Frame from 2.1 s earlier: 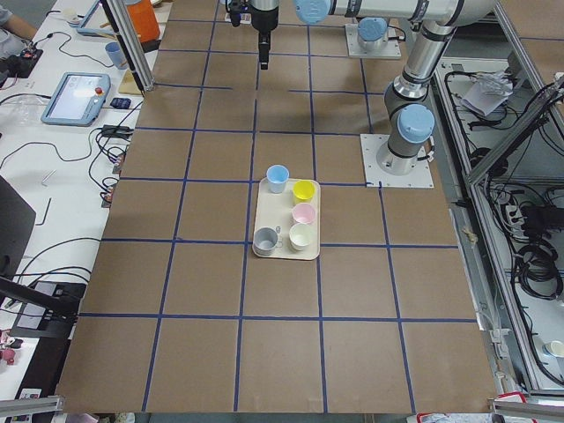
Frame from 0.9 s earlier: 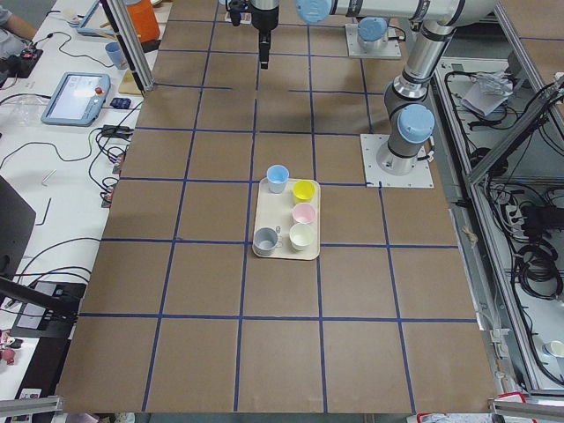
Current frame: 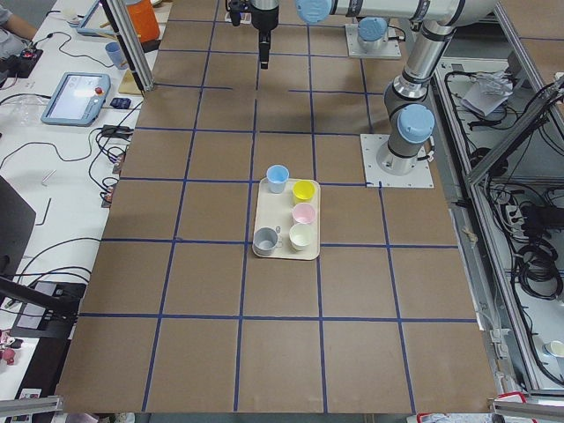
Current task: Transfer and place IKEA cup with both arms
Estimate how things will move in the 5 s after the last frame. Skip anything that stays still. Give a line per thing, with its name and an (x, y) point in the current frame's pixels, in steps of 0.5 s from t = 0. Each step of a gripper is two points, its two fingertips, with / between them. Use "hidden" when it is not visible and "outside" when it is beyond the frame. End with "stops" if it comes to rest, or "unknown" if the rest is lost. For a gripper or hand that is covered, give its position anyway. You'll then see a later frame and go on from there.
robot's left gripper: (264, 69)/(264, 51) (264, 69)/(265, 50) (263, 65)/(262, 44) (258, 54)/(255, 27) (251, 31)/outside (252, 21)/outside (258, 6)/outside (246, 1)/outside (244, 2)/outside stops

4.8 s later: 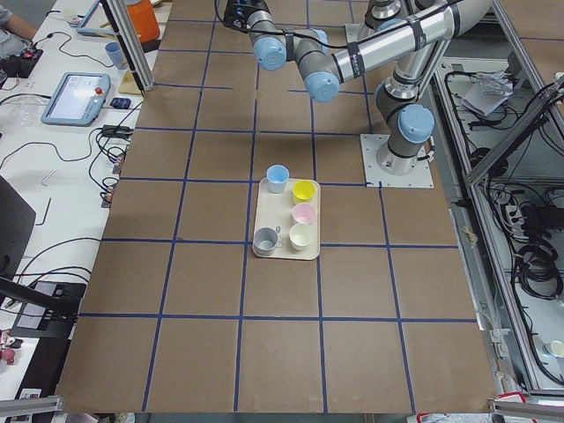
robot's left gripper: (242, 1)/outside outside outside outside outside outside outside outside (233, 32)/(233, 31) (244, 106)/(244, 105) (264, 161)/(264, 161)

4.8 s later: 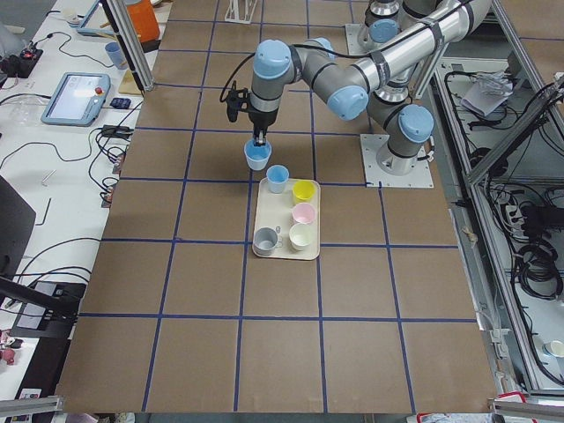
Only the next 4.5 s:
light blue cup: (257, 155) (265, 188) (273, 204) (276, 207) stops
robot's left gripper: (258, 145)/(258, 144) (269, 181)/(270, 181) (277, 199)/(277, 198) (278, 198)/(279, 197) (277, 197)/(278, 195) (273, 203)/(276, 183) (259, 165)/(263, 143) (248, 94)/(251, 73) (256, 70)/(259, 52) (258, 64)/(261, 46)

